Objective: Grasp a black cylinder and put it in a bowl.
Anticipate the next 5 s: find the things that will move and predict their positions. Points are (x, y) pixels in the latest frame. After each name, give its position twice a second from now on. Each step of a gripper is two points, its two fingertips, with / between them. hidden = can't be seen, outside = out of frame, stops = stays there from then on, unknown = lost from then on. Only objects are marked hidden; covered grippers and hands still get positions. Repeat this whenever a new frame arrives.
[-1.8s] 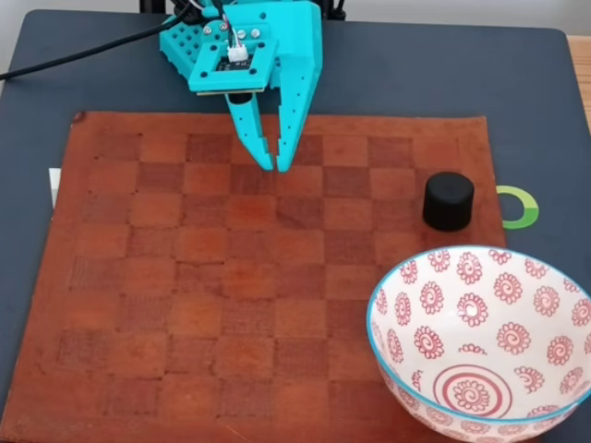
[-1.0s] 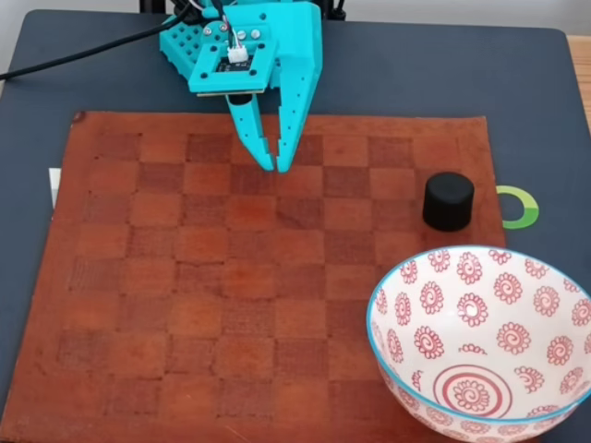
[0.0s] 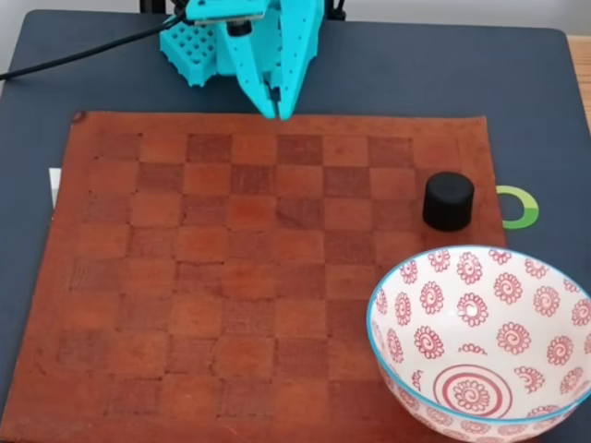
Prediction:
black cylinder: (448, 201) (448, 201) (448, 201) (448, 201) (448, 201) (448, 201) (452, 199) (456, 182) (458, 141) (453, 114) (461, 187)
turquoise gripper: (271, 117)/(284, 118) (300, 121)/(315, 122) (330, 124)/(345, 126) (380, 147)/(430, 139) (409, 186)/(498, 169) (402, 210)/(497, 194) (416, 212)/(488, 198) (428, 195)/(484, 182) (429, 154)/(489, 141) (421, 130)/(486, 117) (426, 206)/(494, 190)

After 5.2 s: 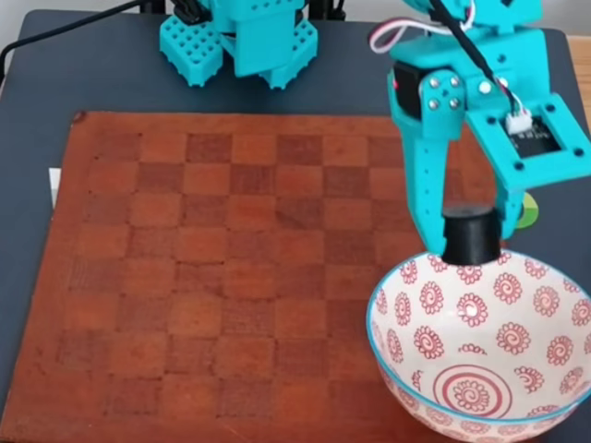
black cylinder: (471, 235) (482, 377) stops
turquoise gripper: (436, 254)/(505, 237) (412, 316)/(505, 298) (457, 261)/(502, 250) (460, 210)/(479, 209) (380, 126)/(397, 127) (295, 80)/(312, 83) (282, 91)/(298, 93) (282, 116)/(298, 117) (280, 142)/(295, 143) (278, 162)/(293, 163) (278, 166)/(293, 167)

